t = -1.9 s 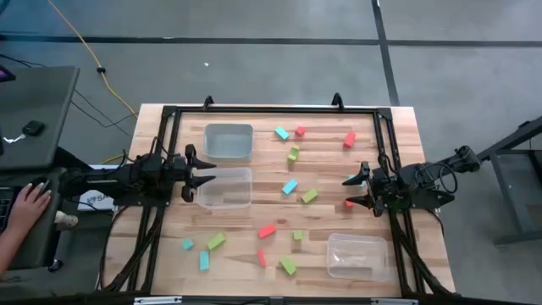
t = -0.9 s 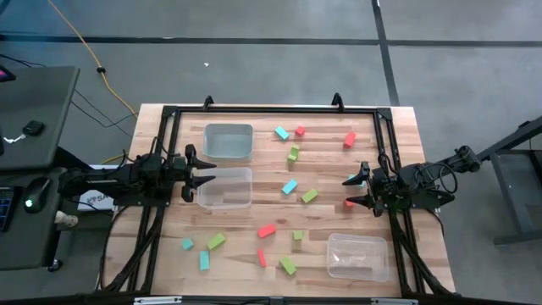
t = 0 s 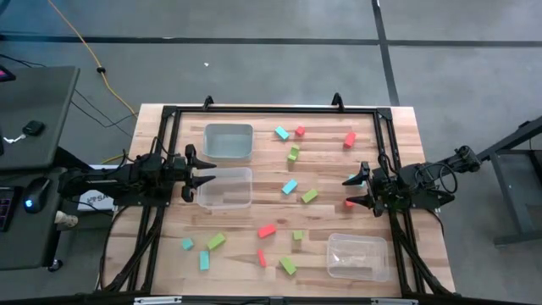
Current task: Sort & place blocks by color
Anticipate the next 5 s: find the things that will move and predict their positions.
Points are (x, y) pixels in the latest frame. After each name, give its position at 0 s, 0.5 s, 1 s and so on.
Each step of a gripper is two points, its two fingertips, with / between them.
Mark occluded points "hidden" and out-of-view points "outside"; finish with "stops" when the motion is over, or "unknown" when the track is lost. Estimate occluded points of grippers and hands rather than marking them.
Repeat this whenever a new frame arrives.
robot's left gripper: (217, 168)/(216, 177) (217, 168)/(216, 177) (217, 168)/(216, 177) (217, 168)/(216, 177) (216, 166)/(214, 173) (212, 159)/(210, 166) (203, 148)/(204, 155) (205, 160)/(207, 166) (212, 191)/(215, 198) (211, 216)/(215, 223) (212, 229)/(217, 235)

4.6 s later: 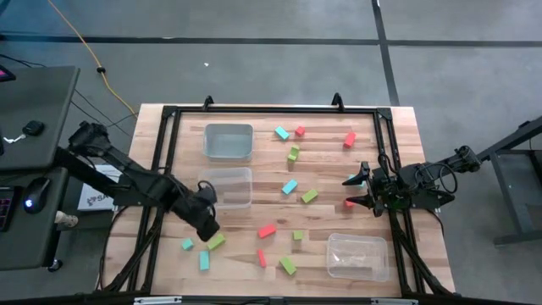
green rectangular block: (216, 241) hidden hidden hidden hidden hidden hidden (235, 185) (233, 185) hidden hidden
robot's left gripper: (210, 221)/(215, 227) (213, 231)/(218, 238) (214, 236)/(219, 242) (213, 236)/(218, 243) (212, 235)/(216, 241) (218, 237)/(220, 240) (233, 207)/(234, 210) (235, 179)/(236, 182) (229, 188)/(230, 192) (227, 191)/(228, 195) (227, 192)/(229, 197)

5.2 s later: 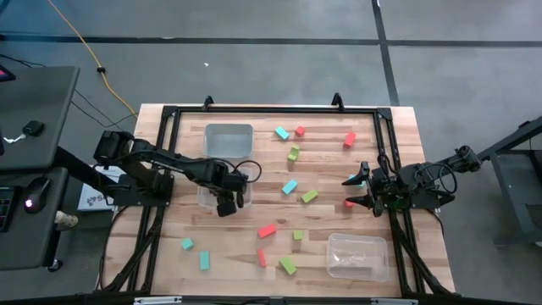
robot's left gripper: (227, 191)/(229, 197) (228, 192)/(230, 200) (238, 188)/(241, 195) (253, 168)/(258, 175) (258, 148)/(263, 154) (256, 135)/(260, 143) (246, 120)/(250, 129) (238, 110)/(242, 118) stops
robot's right gripper: (345, 199)/(341, 185) (345, 199)/(341, 185) (345, 199)/(341, 185) (347, 197)/(342, 184) (364, 169)/(357, 158) (386, 136)/(381, 127) (373, 120)/(378, 117) (362, 115)/(371, 111) (343, 115)/(355, 115) (343, 124)/(356, 127) (346, 129)/(359, 134)

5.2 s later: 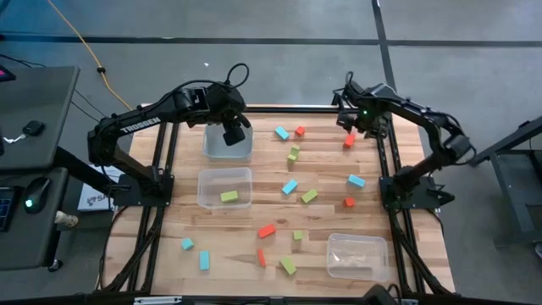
red rectangular block: (350, 139) (350, 139) (350, 139) (349, 141) (347, 144) (343, 150) (338, 164) (340, 189) hidden hidden hidden
robot's left gripper: (237, 109)/(240, 118) (237, 109)/(240, 118) (237, 109)/(240, 118) (237, 109)/(240, 118) (237, 109)/(240, 118) (237, 109)/(240, 118) (237, 110)/(241, 119) (238, 111)/(241, 120) (240, 116)/(244, 124) (244, 127)/(248, 133) (245, 129)/(249, 136)
robot's right gripper: (350, 134)/(363, 139) (346, 138)/(359, 141) (343, 140)/(356, 143) (341, 142)/(353, 145) (344, 145)/(349, 145) (338, 152)/(344, 152) (330, 164)/(336, 165) (337, 201)/(343, 200) (344, 234)/(349, 231) (350, 259)/(354, 254) (349, 263)/(353, 258)

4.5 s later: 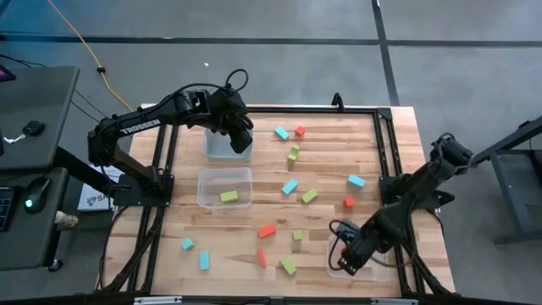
robot's left gripper: (244, 127)/(248, 133) (245, 129)/(249, 136) (244, 129)/(249, 136) (244, 129)/(249, 136) (243, 129)/(247, 137) (236, 128)/(243, 138) (230, 146)/(235, 158) (255, 155)/(260, 166) (272, 158)/(279, 168) (282, 166)/(288, 175) (286, 175)/(292, 185)
robot's right gripper: (350, 259)/(354, 254) (349, 263)/(353, 258) (350, 262)/(354, 257) (348, 263)/(355, 255) (343, 265)/(352, 254) (343, 260)/(352, 249) (348, 236)/(357, 224) (325, 215)/(335, 203) (323, 185)/(335, 174) (324, 173)/(336, 163) (324, 173)/(336, 163)

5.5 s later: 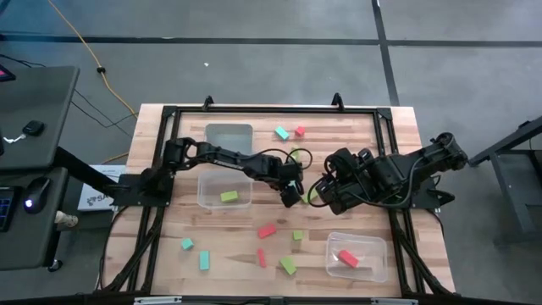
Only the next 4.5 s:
blue rectangular block: (290, 186) hidden hidden hidden (257, 128) (237, 123) (229, 129) (231, 139) hidden hidden
robot's left gripper: (286, 182)/(291, 192) (285, 183)/(289, 191) (283, 189)/(284, 190) (281, 173)/(281, 175) (258, 136)/(258, 138) (230, 122)/(231, 123) (226, 133)/(227, 134) (228, 142)/(228, 143) (228, 148)/(228, 149) (228, 146)/(229, 150)
robot's right gripper: (324, 174)/(336, 164) (323, 174)/(336, 165) (323, 174)/(336, 165) (319, 177)/(331, 168) (316, 177)/(329, 168) (315, 174)/(328, 166) (313, 164)/(327, 158) (308, 156)/(322, 152) stops

